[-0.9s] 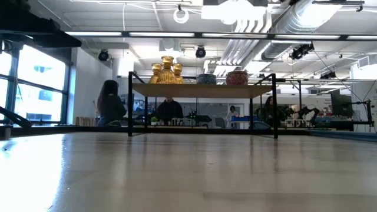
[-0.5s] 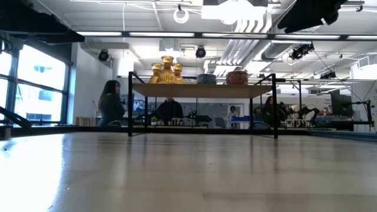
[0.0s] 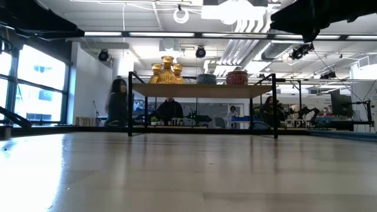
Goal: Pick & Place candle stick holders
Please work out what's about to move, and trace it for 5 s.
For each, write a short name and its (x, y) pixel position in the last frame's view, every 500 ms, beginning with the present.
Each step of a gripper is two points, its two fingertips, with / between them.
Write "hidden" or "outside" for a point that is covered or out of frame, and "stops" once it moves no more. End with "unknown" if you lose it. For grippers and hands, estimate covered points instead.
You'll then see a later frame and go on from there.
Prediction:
robot's left gripper: (85, 30)/(76, 25) (79, 27)/(79, 27) (86, 30)/(86, 30) (99, 35)/(99, 35) (97, 34)/(97, 34) (97, 38)/(97, 38) (105, 52)/(98, 47) (104, 58)/(93, 50) (88, 47)/(87, 47) (82, 30)/(81, 30) (80, 37)/(80, 37)
robot's right gripper: (270, 19)/(269, 26) outside (282, 10)/(282, 10) (294, 34)/(294, 34) (299, 35)/(295, 38) (302, 34)/(292, 42) (296, 42)/(289, 49) (296, 42)/(289, 49) (295, 46)/(288, 53) (298, 44)/(290, 51) (298, 45)/(290, 52)

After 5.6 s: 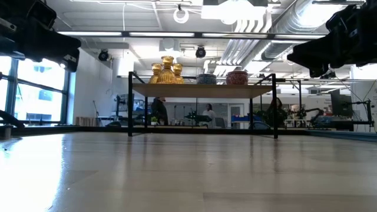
robot's right gripper: (293, 50)/(287, 57) (294, 59)/(288, 65) stops

